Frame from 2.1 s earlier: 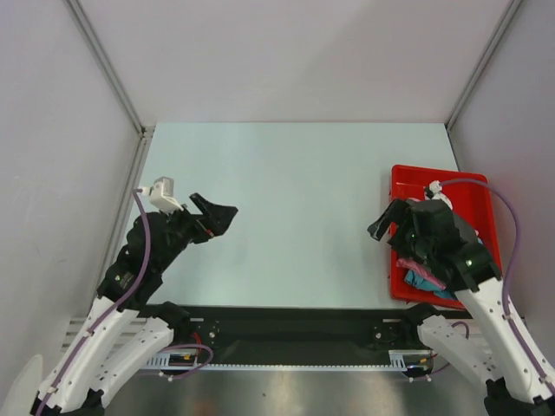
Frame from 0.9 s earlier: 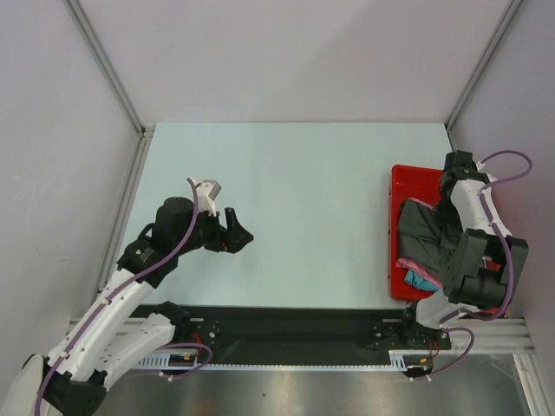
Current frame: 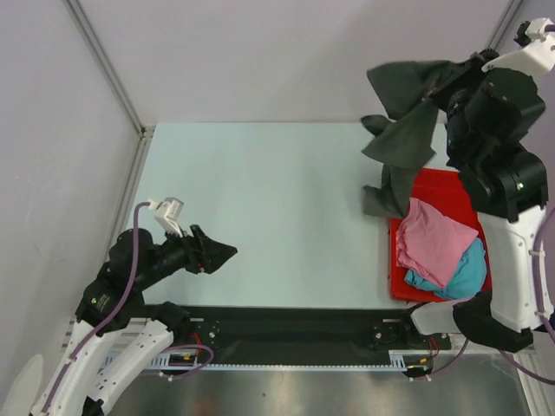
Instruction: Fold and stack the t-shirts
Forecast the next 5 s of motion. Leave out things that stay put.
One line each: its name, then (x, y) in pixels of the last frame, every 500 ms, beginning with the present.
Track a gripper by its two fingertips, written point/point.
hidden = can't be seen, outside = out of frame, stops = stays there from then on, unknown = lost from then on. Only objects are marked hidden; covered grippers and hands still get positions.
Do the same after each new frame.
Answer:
dark grey t-shirt: (404, 132) (318, 186) (297, 251) (297, 251) (297, 251) (293, 246) (244, 227) (157, 219) (208, 229) (258, 233) (258, 232)
robot's left gripper: (219, 244)/(236, 246) (188, 233)/(207, 235) (231, 245)/(253, 243) (243, 245)/(259, 241) (252, 232)/(261, 230) (251, 228)/(251, 228) (206, 167)/(206, 167) (48, 132)/(48, 132) (235, 99)/(235, 99) (258, 155)/(282, 155) (228, 263)/(249, 261)
robot's right gripper: (448, 65)/(448, 65) (318, 119)/(324, 120) (329, 264)/(347, 265) (279, 301)/(298, 295) (265, 303)/(283, 294) (284, 287)/(284, 287) (261, 259)/(261, 259) (207, 275)/(207, 275) (298, 198)/(298, 198) (344, 215)/(359, 219) (329, 239)/(343, 241)

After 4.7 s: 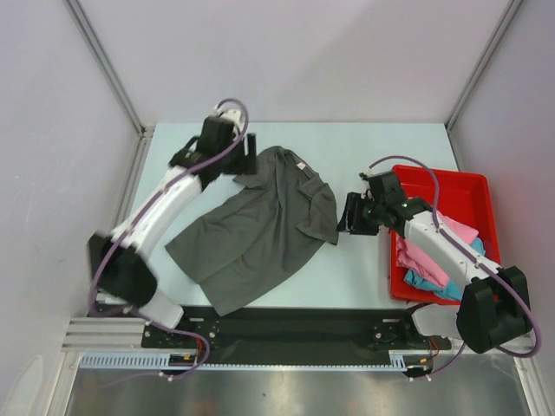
dark grey t-shirt: (258, 232) (258, 232) (258, 232) (258, 231) (267, 225) (273, 220) (273, 220) (267, 213) (258, 203) stops
robot's left gripper: (237, 166)/(259, 166) (223, 292)/(244, 290) (218, 304)/(242, 301) (232, 304)/(232, 304) (208, 237)/(208, 237) (193, 242)/(222, 231) (180, 241)/(204, 233) (196, 208)/(196, 208) (170, 174)/(196, 166) (182, 250)/(200, 240) (193, 267)/(210, 252)
robot's right gripper: (337, 229)/(350, 231) (328, 243)/(343, 244) (328, 243)/(341, 245) (333, 228)/(333, 228) (361, 241)/(364, 242) (331, 190)/(351, 195) (324, 197)/(341, 197) (340, 197)/(340, 197) (354, 188)/(368, 191) (339, 210)/(353, 214) (332, 218)/(349, 223)

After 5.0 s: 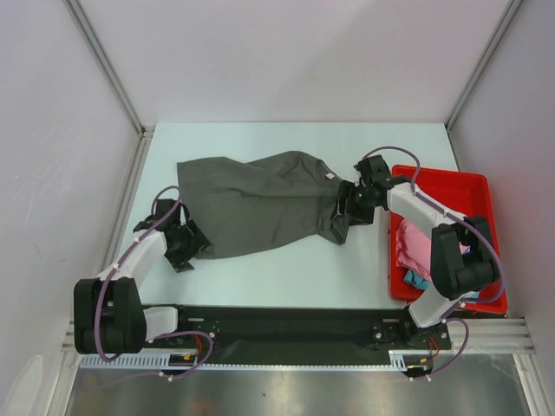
dark grey t-shirt: (258, 203) (258, 203) (258, 203) (258, 203) (258, 204) (257, 206) (257, 207) (257, 207) (258, 208) (262, 211) (265, 214)
robot's left gripper: (193, 266)/(210, 251) (203, 242)/(207, 239) (186, 244)/(209, 229) (202, 249)/(202, 249) (196, 247)/(196, 247) (180, 240)/(197, 228) (197, 283)/(208, 271) (197, 278)/(206, 269) (201, 269)/(202, 268) (190, 253)/(190, 253) (190, 256)/(190, 256)
robot's right gripper: (332, 219)/(349, 223) (339, 231)/(347, 233) (345, 229)/(345, 229) (346, 227)/(346, 227) (350, 227)/(350, 227) (350, 218)/(350, 218) (351, 225)/(351, 225) (352, 227)/(352, 227) (352, 227)/(352, 227) (339, 270)/(343, 271) (353, 234)/(361, 239)

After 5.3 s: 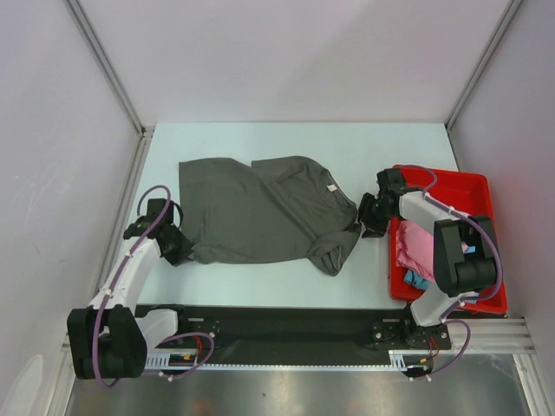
dark grey t-shirt: (265, 214) (263, 212) (261, 210) (259, 208) (261, 207) (259, 212) (258, 216) (257, 219) (257, 219) (263, 214) (277, 195)
robot's left gripper: (191, 258)/(191, 258) (183, 250)/(183, 250) (179, 259)/(179, 259) (171, 224)/(171, 224) (177, 217)/(177, 217) (182, 243)/(182, 243) (185, 230)/(185, 230) (189, 235)/(189, 235) (189, 237)/(189, 237) (188, 239)/(188, 239) (171, 200)/(171, 200)
robot's right gripper: (351, 229)/(362, 235) (355, 219)/(355, 219) (353, 219)/(353, 219) (345, 194)/(345, 194) (339, 209)/(339, 209) (345, 236)/(345, 236) (326, 195)/(335, 201) (336, 229)/(347, 234) (336, 236)/(343, 238) (340, 233)/(340, 233) (351, 144)/(351, 144)

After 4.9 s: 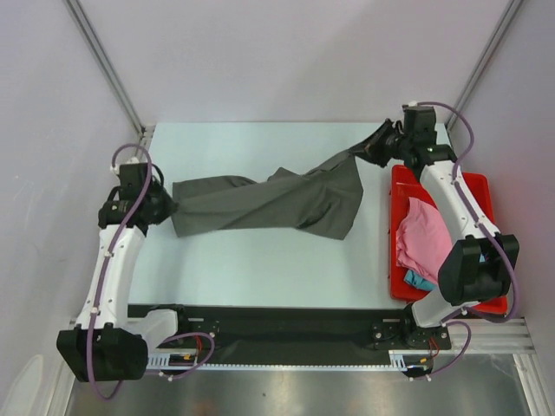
dark grey t-shirt: (277, 201) (270, 153) (279, 128) (286, 129) (285, 131) (284, 129) (291, 183) (291, 226) (277, 218) stops
robot's left gripper: (174, 208)/(174, 208) (156, 132)/(156, 132) (129, 97)/(129, 97) (138, 109)/(138, 109) (156, 103)/(156, 103) (135, 119)/(135, 119) (104, 134)/(104, 134) (184, 156)/(184, 156) (195, 175)/(195, 175) (192, 173)/(195, 172) (186, 193)/(199, 187)
robot's right gripper: (349, 151)/(349, 151) (363, 82)/(363, 82) (420, 24)/(420, 24) (416, 27)/(416, 27) (388, 42)/(388, 42) (420, 48)/(420, 48) (433, 58)/(433, 58) (351, 113)/(351, 113) (334, 133)/(334, 133) (333, 135)/(333, 135) (333, 142)/(333, 142)

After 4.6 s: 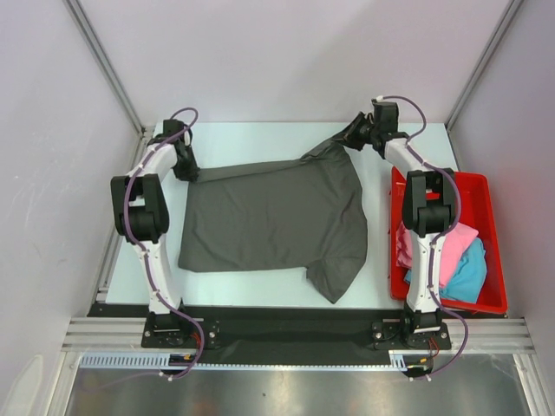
robot's left gripper: (194, 180)/(195, 180) (185, 192)/(198, 184) (193, 190)/(199, 184) (195, 191)/(199, 185) (196, 185)/(197, 184) (192, 165)/(192, 165) (190, 166)/(190, 166) (194, 190)/(194, 190) (190, 196)/(190, 196) (187, 207)/(187, 207) (189, 214)/(189, 214)
robot's right gripper: (333, 139)/(333, 139) (334, 140)/(334, 140) (333, 140)/(333, 140) (333, 140)/(333, 140) (333, 140)/(333, 140) (335, 135)/(335, 135) (341, 147)/(341, 147) (342, 172)/(342, 172) (347, 187)/(347, 187) (350, 198)/(350, 198) (351, 204)/(351, 204)

